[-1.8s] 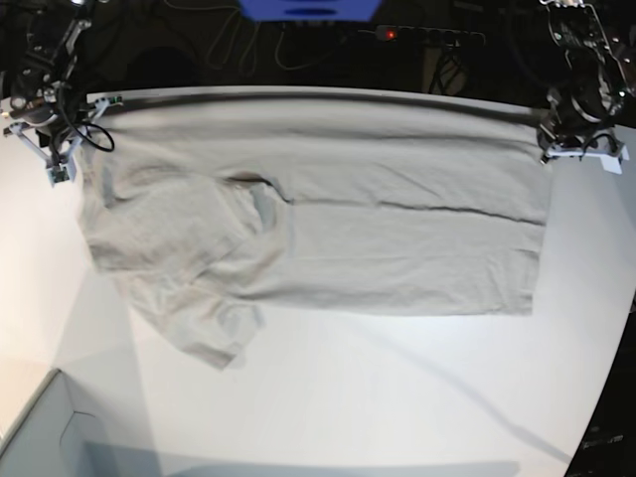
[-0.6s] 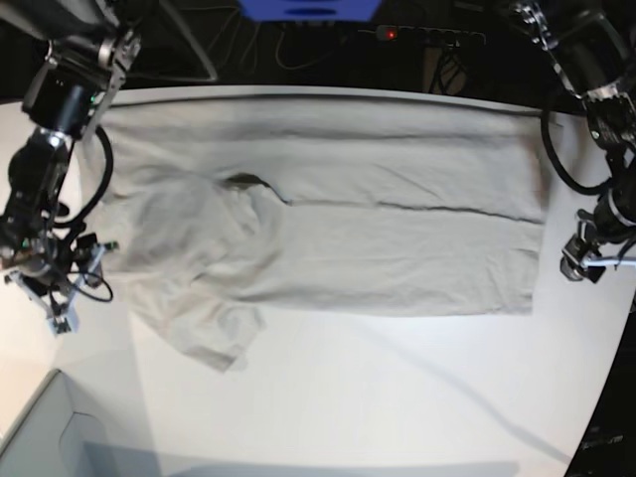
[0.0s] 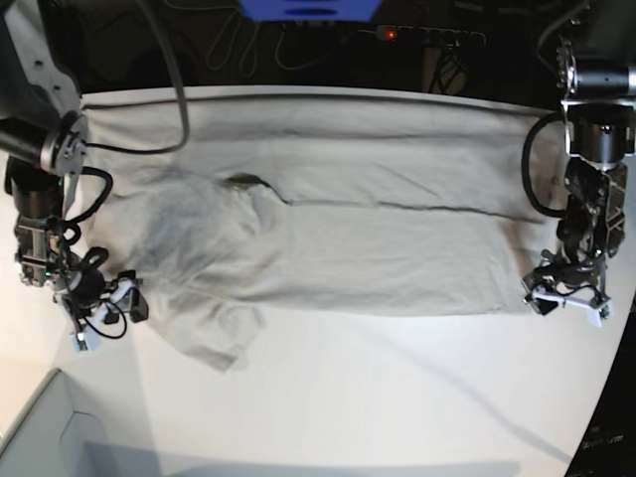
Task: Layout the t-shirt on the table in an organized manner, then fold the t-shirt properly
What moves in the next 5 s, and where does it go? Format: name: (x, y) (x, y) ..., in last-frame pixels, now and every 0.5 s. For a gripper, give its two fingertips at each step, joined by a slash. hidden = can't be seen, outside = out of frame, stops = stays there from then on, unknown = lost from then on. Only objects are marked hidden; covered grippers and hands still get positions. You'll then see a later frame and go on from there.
grey t-shirt: (304, 211) (304, 211) (304, 211) (304, 211) (303, 211) (301, 211) (300, 209) (298, 196) (295, 178) (293, 173) (293, 173)
robot's left gripper: (568, 287)/(540, 306) (563, 289)/(535, 307) (564, 290)/(536, 309) (538, 291)/(508, 305) (529, 293)/(528, 293) (520, 326)/(519, 326) (534, 300)/(533, 301) (538, 269)/(537, 270) (552, 273)/(551, 274) (522, 239)/(521, 240) (540, 238)/(516, 251)
robot's right gripper: (143, 315)/(118, 318) (137, 300)/(110, 299) (139, 293)/(136, 293) (139, 291)/(136, 291) (139, 291)/(136, 291) (124, 289)/(121, 290) (114, 299)/(111, 300) (111, 262)/(108, 262) (92, 236)/(89, 236) (109, 208)/(106, 209) (110, 207)/(107, 208)

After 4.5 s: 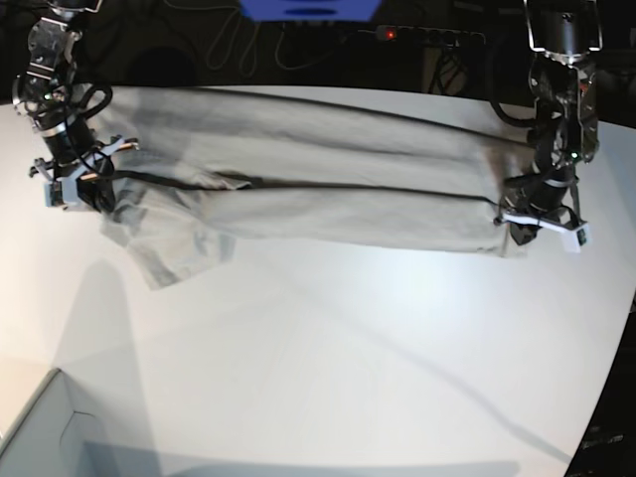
grey t-shirt: (293, 173) (293, 173) (293, 173) (293, 173) (293, 173) (295, 175) (295, 175) (295, 175) (295, 175) (294, 191) (299, 219)
robot's left gripper: (522, 239)/(521, 240) (540, 238)/(516, 251) (551, 259)/(530, 276) (529, 262)/(507, 277) (520, 271)/(519, 272) (522, 280)/(521, 281) (525, 286)/(524, 287) (525, 284)/(523, 285) (525, 284)/(524, 285) (531, 293)/(530, 294) (539, 339)/(538, 340)
robot's right gripper: (109, 208)/(106, 209) (110, 207)/(107, 208) (110, 207)/(107, 208) (106, 208)/(103, 209) (106, 208)/(103, 209) (109, 212)/(97, 214) (93, 248)/(58, 253) (150, 285)/(120, 294) (167, 274)/(140, 280) (143, 322)/(142, 322) (119, 368)/(118, 368)

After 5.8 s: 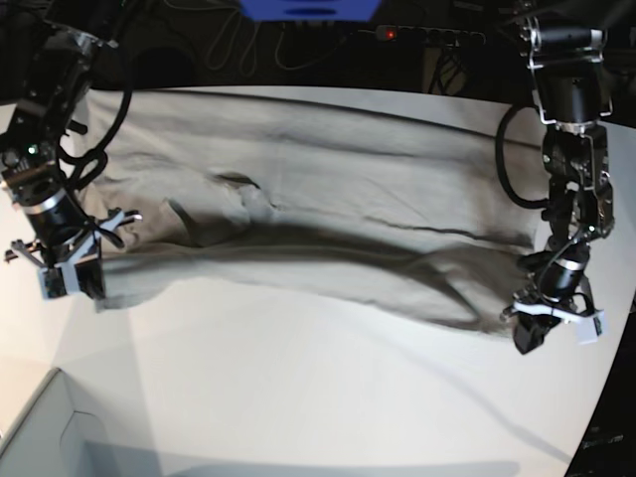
grey t-shirt: (308, 204) (313, 194) (308, 181) (301, 175) (296, 171) stops
robot's left gripper: (528, 347)/(527, 348) (536, 330)/(535, 330) (543, 295)/(542, 296) (553, 274)/(552, 275) (550, 256)/(549, 257) (546, 236)/(545, 237) (537, 218)/(536, 219) stops
robot's right gripper: (103, 294)/(102, 294) (105, 243)/(103, 243) (117, 215)/(116, 215) (122, 180)/(121, 180) (127, 157)/(126, 157) (135, 143)/(134, 143) (127, 148)/(125, 148) (136, 126)/(135, 126) (153, 114)/(152, 114) (166, 97)/(165, 97) (144, 128)/(143, 128)

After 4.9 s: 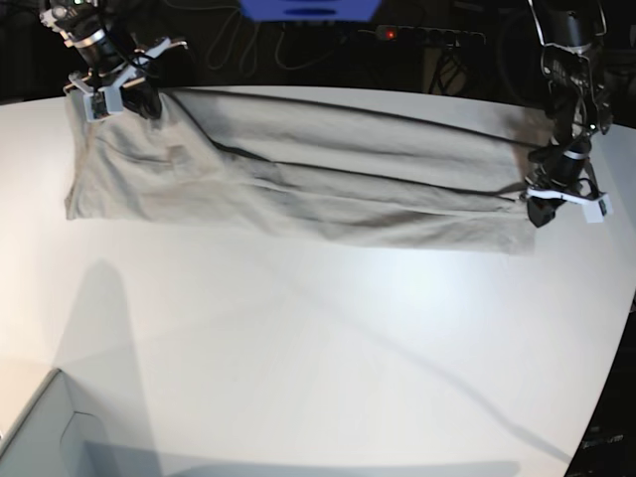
robot's left gripper: (540, 221)/(539, 222) (540, 220)/(539, 221) (540, 218)/(537, 220) (548, 209)/(528, 222) (537, 208)/(536, 209) (505, 235)/(503, 235) (530, 238)/(529, 238) (551, 208)/(550, 209) (555, 198)/(538, 208) (556, 200)/(540, 212) (542, 205)/(540, 206)
robot's right gripper: (156, 114)/(155, 114) (116, 146)/(115, 146) (128, 148)/(110, 150) (129, 148)/(109, 150) (129, 149)/(109, 150) (129, 157)/(108, 159) stops

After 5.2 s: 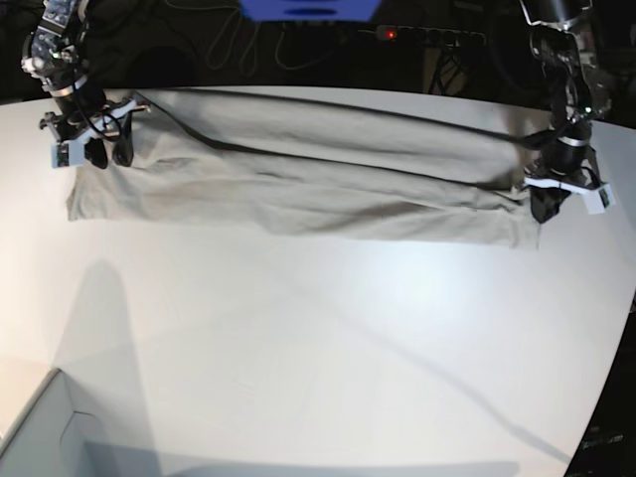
grey t-shirt: (295, 166) (263, 163) (248, 161) (243, 161) (242, 161) (242, 161) (243, 163) (243, 168) (243, 173) (275, 175) (301, 172)
robot's left gripper: (542, 217)/(540, 218) (373, 213)/(371, 212) (280, 193)/(278, 192) (265, 192)/(261, 190) (282, 192)/(242, 174) (281, 229)/(237, 208) (406, 239)/(366, 233) (513, 221)/(480, 230) (515, 196)/(483, 206) (515, 187)/(483, 197) (513, 171)/(482, 180)
robot's right gripper: (128, 161)/(107, 163) (126, 167)/(105, 169) (126, 167)/(105, 169) (124, 175)/(99, 178) (107, 165)/(73, 170) (110, 155)/(79, 157) (112, 152)/(82, 153) (116, 180)/(111, 180) (105, 205)/(101, 206) (242, 194)/(237, 197) (329, 184)/(325, 188)

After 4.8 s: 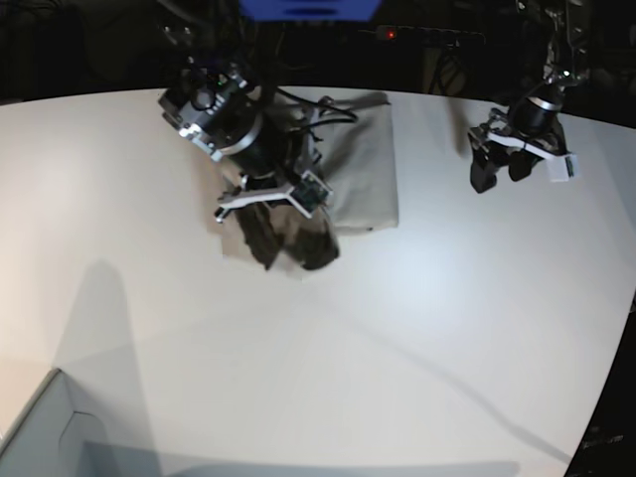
grey t-shirt: (300, 179) (302, 168) (303, 166) (303, 166) (303, 166) (303, 166) (303, 166) (304, 166) (307, 165) (310, 167) (314, 169)
robot's left gripper: (514, 177)/(482, 186) (514, 172)/(482, 181) (513, 175)/(482, 185) (515, 182)/(483, 192) (515, 189)/(483, 198) (510, 184)/(479, 194) (449, 189)/(418, 198) (408, 214)/(378, 223) (389, 236)/(389, 236) (416, 244)/(415, 244) (424, 254)/(424, 254)
robot's right gripper: (318, 197)/(314, 202) (349, 168)/(345, 173) (358, 170)/(333, 203) (226, 209)/(193, 230) (342, 119)/(316, 149) (313, 120)/(289, 151) (283, 147)/(257, 176) (275, 150)/(248, 178) (259, 153)/(231, 181) stops

